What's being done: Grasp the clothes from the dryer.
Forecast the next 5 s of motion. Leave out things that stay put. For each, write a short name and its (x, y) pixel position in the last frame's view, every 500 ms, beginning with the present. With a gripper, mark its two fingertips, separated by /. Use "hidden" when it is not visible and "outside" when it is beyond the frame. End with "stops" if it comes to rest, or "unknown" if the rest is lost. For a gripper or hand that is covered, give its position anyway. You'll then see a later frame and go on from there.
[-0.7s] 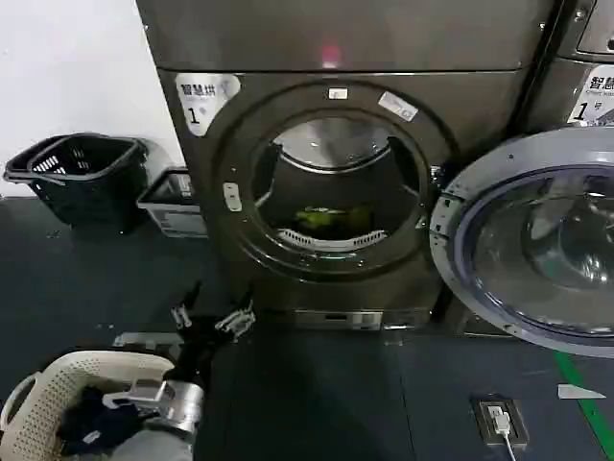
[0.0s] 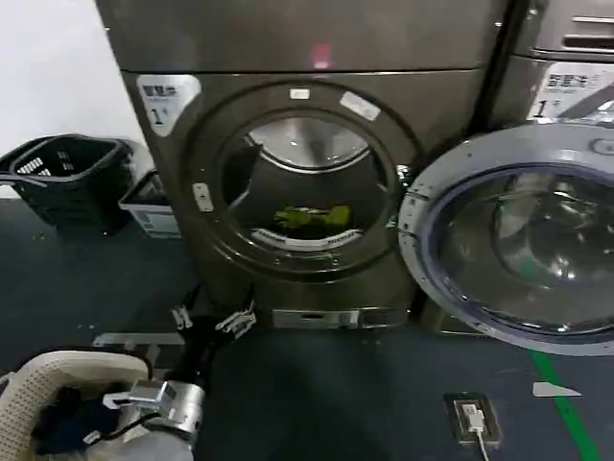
yellow-green garment: (312, 218) (297, 219) (285, 221) (277, 225) (277, 232) (278, 241) (279, 244) (279, 244) (279, 244) (279, 244) (282, 236)
black two-finger gripper: (201, 283)/(252, 285) (202, 283)/(254, 285) (202, 281)/(254, 284) (202, 278)/(253, 283) (205, 267)/(254, 272) (209, 253)/(254, 258) (230, 226)/(270, 232) (258, 202)/(287, 215) (269, 230)/(273, 258) (265, 244)/(266, 256) (272, 224)/(275, 232)

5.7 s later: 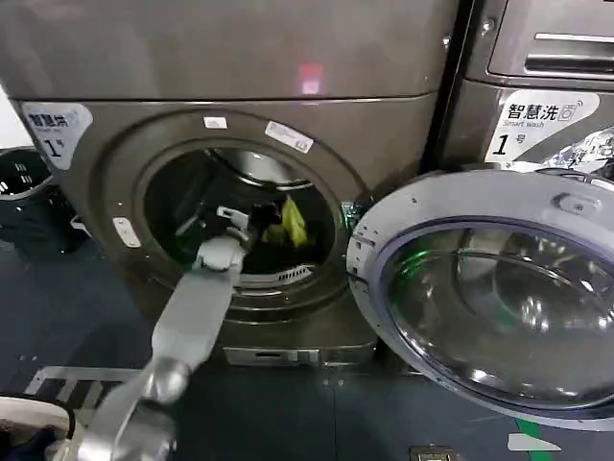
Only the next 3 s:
yellow-green garment: (285, 224) (270, 220) stops
black two-finger gripper: (282, 197)/(287, 199) (254, 181)/(259, 182) (245, 178)/(249, 179) stops

